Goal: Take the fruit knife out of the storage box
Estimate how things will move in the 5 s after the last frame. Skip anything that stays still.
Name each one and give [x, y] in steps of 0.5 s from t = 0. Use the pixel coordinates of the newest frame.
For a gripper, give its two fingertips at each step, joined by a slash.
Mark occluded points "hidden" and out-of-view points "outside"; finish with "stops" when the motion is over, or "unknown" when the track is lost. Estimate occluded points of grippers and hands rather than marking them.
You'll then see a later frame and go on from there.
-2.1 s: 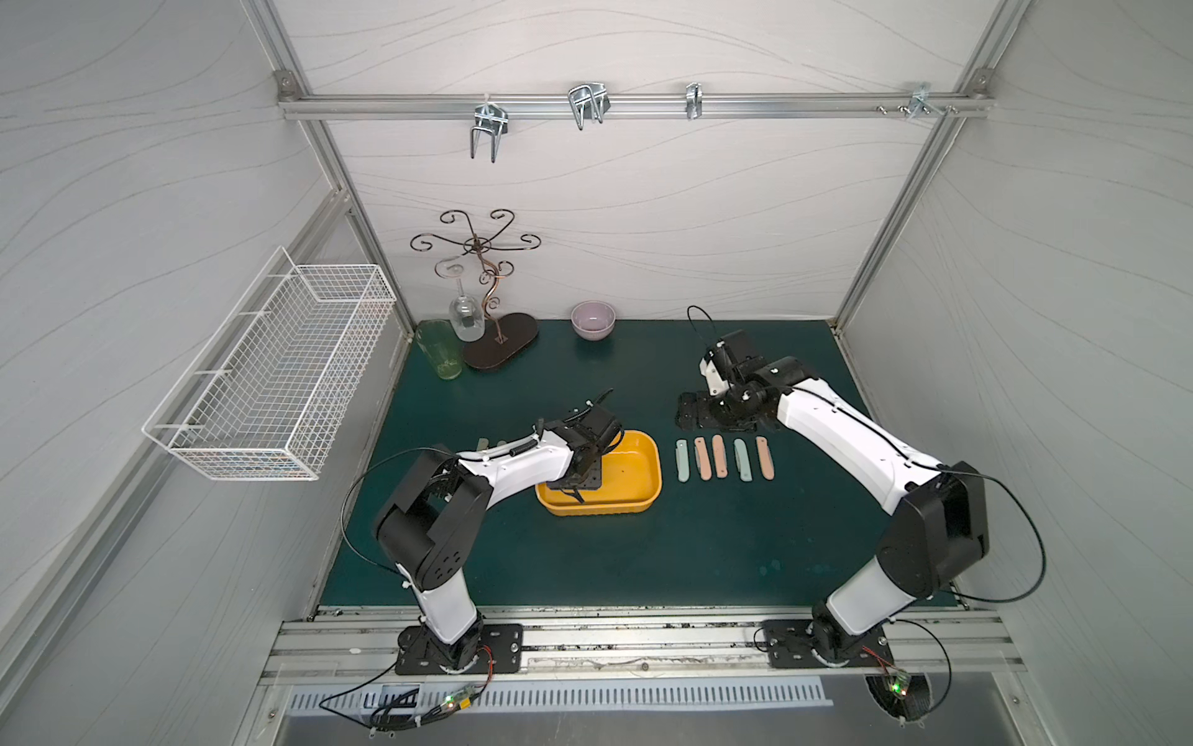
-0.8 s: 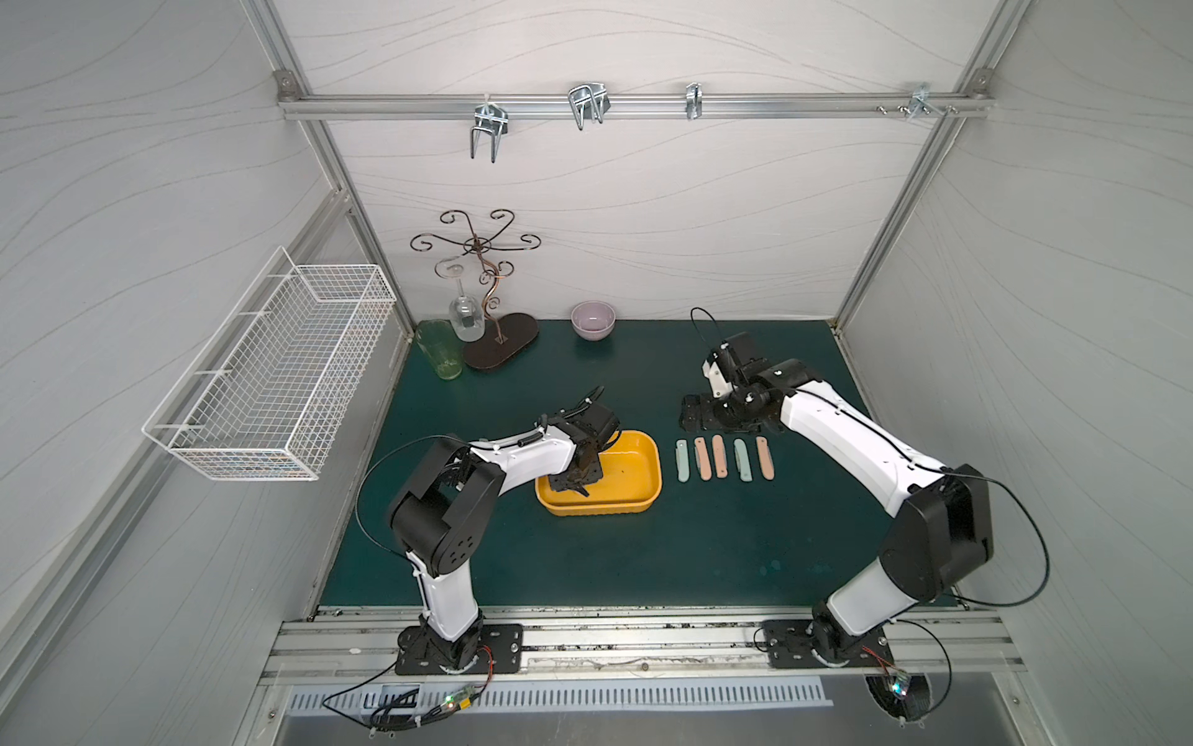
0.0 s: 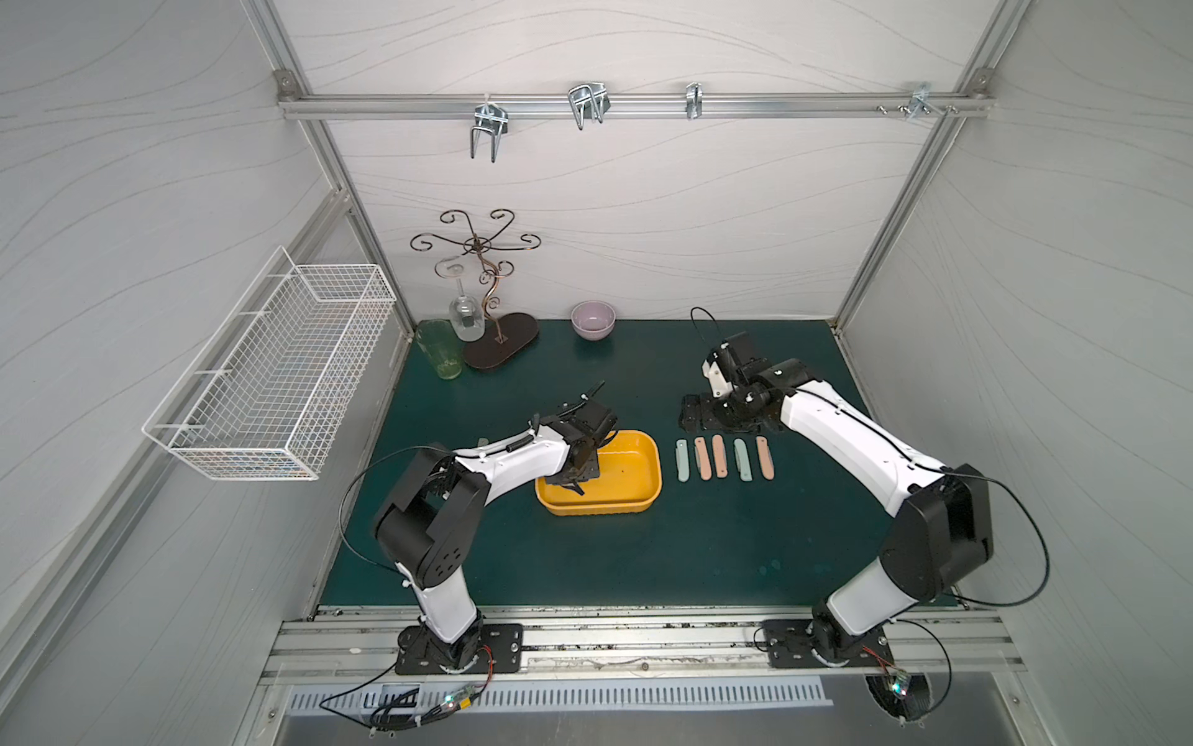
peach fruit knife: hidden hidden [524, 446] [480, 441] [464, 446] [460, 456] stops
robot's left gripper: [567, 471]/[574, 470] [568, 459]/[575, 459] [527, 439]/[534, 439] [472, 435]/[479, 434] [460, 447]/[467, 446] [458, 457]/[465, 457] [457, 463]/[463, 463] [457, 461]/[464, 462] [456, 460]/[465, 461] [453, 461]/[467, 462] [442, 431]/[461, 429]

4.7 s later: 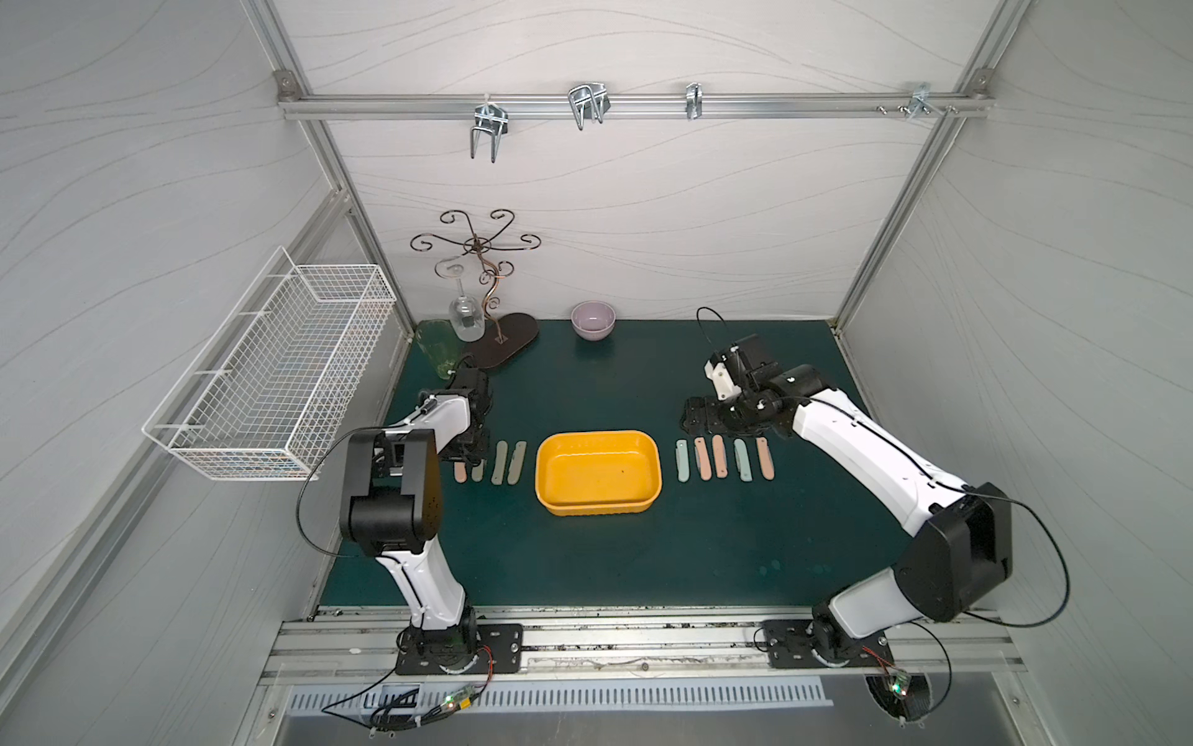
robot's left gripper: [451, 458]/[466, 459] [440, 415]/[462, 411] [438, 425]/[484, 409] [453, 438]/[496, 428] stops
robot's right gripper: [680, 426]/[723, 427] [697, 420]/[742, 421] [731, 411]/[779, 415] [768, 403]/[815, 415] [792, 423]/[836, 440] [783, 423]/[826, 436] [773, 423]/[817, 431] [766, 419]/[809, 424] stops

